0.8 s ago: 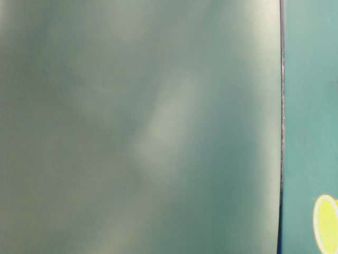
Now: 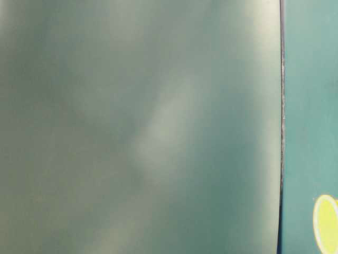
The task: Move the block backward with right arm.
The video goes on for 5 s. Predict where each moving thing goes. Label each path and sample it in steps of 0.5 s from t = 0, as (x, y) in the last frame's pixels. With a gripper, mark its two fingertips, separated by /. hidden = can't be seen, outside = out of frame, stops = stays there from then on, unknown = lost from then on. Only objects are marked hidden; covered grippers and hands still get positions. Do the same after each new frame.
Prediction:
orange block: hidden hidden hidden hidden hidden hidden (303, 55) (264, 56) (241, 71) (224, 82) (220, 79)
robot gripper: outside (139, 5)/(134, 11) (258, 54)/(247, 59) (337, 51)/(326, 59) (333, 53)/(323, 59) (329, 54)/(320, 58) (308, 54)/(300, 57) (267, 58)/(261, 58) (242, 75)/(238, 70) (225, 87)/(221, 78) (222, 84)/(219, 76)

